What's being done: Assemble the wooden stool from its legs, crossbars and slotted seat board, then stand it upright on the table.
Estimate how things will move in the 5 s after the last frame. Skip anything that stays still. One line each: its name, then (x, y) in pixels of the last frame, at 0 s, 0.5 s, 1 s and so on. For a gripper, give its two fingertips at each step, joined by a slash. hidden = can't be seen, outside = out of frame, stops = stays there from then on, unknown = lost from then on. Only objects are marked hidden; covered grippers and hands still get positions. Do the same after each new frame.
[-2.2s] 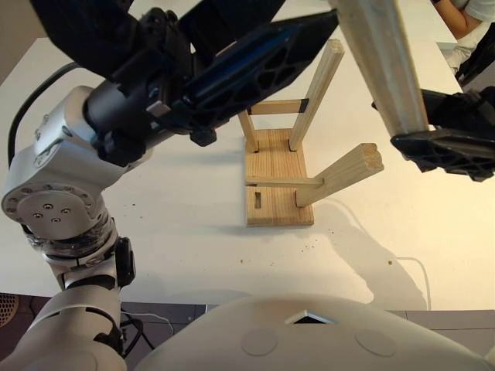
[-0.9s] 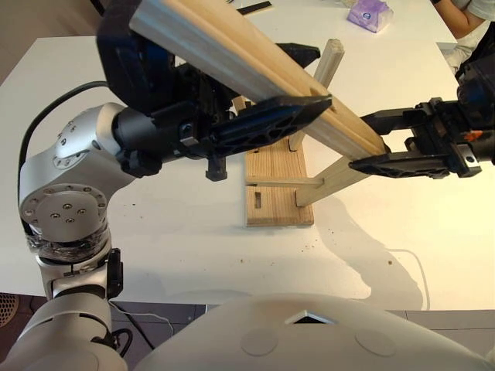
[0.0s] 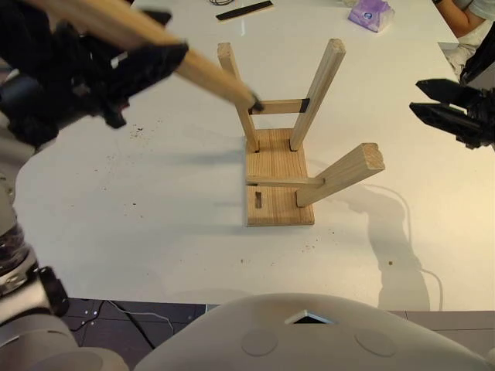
wooden stool leg: (145, 39) (186, 170) (211, 175) (214, 184) (226, 172) (227, 162) (238, 163) (248, 163) (254, 148) (256, 144) (258, 144)
wooden stool frame with slotted seat: (288, 142) (288, 142) (288, 142) (288, 142) (294, 134) (294, 134) (295, 133) (295, 132) (292, 120) stops
left gripper: (188, 46)/(171, 15) (211, 185)/(207, 158) (238, 188)/(233, 161) (237, 198)/(235, 171) (247, 186)/(246, 160) (250, 175)/(246, 151) (259, 178)/(255, 154) (268, 180)/(264, 156) (274, 160)/(267, 141) (276, 155)/(268, 137) (277, 155)/(270, 137)
right gripper: (409, 105)/(416, 83) (387, 133)/(395, 111) (378, 140)/(386, 117) (371, 145)/(378, 122) (370, 149)/(374, 124) (368, 151)/(372, 125) (365, 155)/(371, 127) (363, 159)/(370, 129) (371, 123)/(381, 98) (346, 118)/(358, 96) (312, 122)/(326, 104)

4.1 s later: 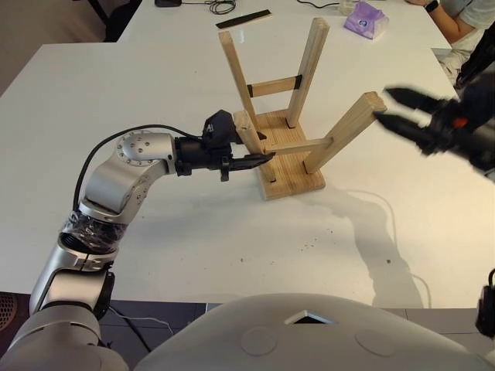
wooden stool leg: (254, 145) (257, 144) (259, 144) (261, 143) (270, 145) (279, 147) (288, 149) (284, 149) (285, 146) (300, 149) (322, 157)
wooden stool frame with slotted seat: (291, 117) (291, 117) (292, 117) (292, 117) (293, 117) (294, 116) (295, 116) (294, 116) (292, 113) (289, 119) (286, 132)
left gripper: (275, 155)/(267, 138) (276, 155)/(269, 137) (277, 155)/(270, 137) (278, 155)/(272, 136) (292, 156)/(283, 137) (306, 157)/(293, 137) (320, 158)/(303, 138) (232, 145)/(211, 127) (225, 113)/(208, 99) (240, 120)/(226, 106) (232, 162)/(219, 142)
right gripper: (373, 114)/(384, 90) (339, 119)/(352, 98) (305, 123)/(319, 106) (271, 128)/(287, 114) (291, 123)/(310, 109) (310, 117)/(334, 103) (329, 112)/(357, 97) (336, 182)/(353, 159) (330, 199)/(341, 172) (326, 193)/(336, 165) (330, 195)/(339, 167)

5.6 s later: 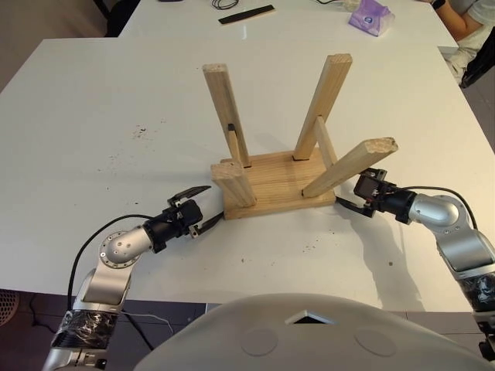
wooden stool leg: (348, 168) (362, 157) (337, 123) (335, 137) (338, 154) (337, 152) (335, 149) (337, 134) (338, 119) (336, 112) (333, 113)
wooden stool frame with slotted seat: (283, 148) (292, 156) (281, 155) (284, 169) (284, 176) (282, 173) (280, 170) (284, 140) (288, 110) (287, 94) (285, 98)
left gripper: (224, 213)/(211, 186) (212, 204)/(195, 178) (198, 198)/(179, 173) (200, 203)/(186, 176) (198, 202)/(186, 176) (189, 199)/(175, 176) (180, 196)/(164, 177) (175, 192)/(157, 177) (171, 187)/(150, 176) (171, 184)/(149, 176) (175, 181)/(153, 172)
right gripper: (335, 198)/(342, 169) (344, 223)/(350, 190) (353, 215)/(360, 179) (359, 220)/(363, 182) (343, 242)/(341, 205) (323, 237)/(327, 207) (303, 233)/(313, 210) (317, 170)/(326, 162) (331, 107)/(339, 115) (334, 70)/(342, 87) (337, 79)/(350, 95)

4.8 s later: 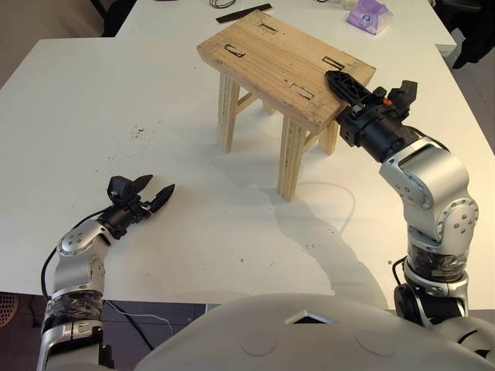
wooden stool leg: (331, 114) (337, 112) (342, 111) (348, 110) (346, 109) (348, 110) (349, 110) (349, 111) (345, 111) (340, 111) (336, 111)
wooden stool frame with slotted seat: (282, 96) (290, 100) (298, 105) (306, 109) (306, 109) (306, 109) (306, 109) (306, 109) (303, 110) (299, 111) (297, 111)
left gripper: (175, 184)/(153, 175) (176, 176)/(153, 168) (176, 168)/(154, 162) (177, 160)/(154, 155) (188, 146)/(161, 145) (184, 139)/(158, 140) (188, 131)/(161, 134) (189, 129)/(163, 131) (189, 131)/(163, 133) (188, 135)/(162, 135) (188, 137)/(162, 137)
right gripper: (326, 72)/(336, 88) (353, 89)/(370, 104) (381, 106)/(403, 120) (408, 123)/(437, 136) (368, 139)/(408, 139) (369, 134)/(408, 132) (372, 133)/(409, 129) (373, 134)/(411, 128) (370, 135)/(408, 130) (366, 137)/(405, 132) (364, 138)/(402, 134)

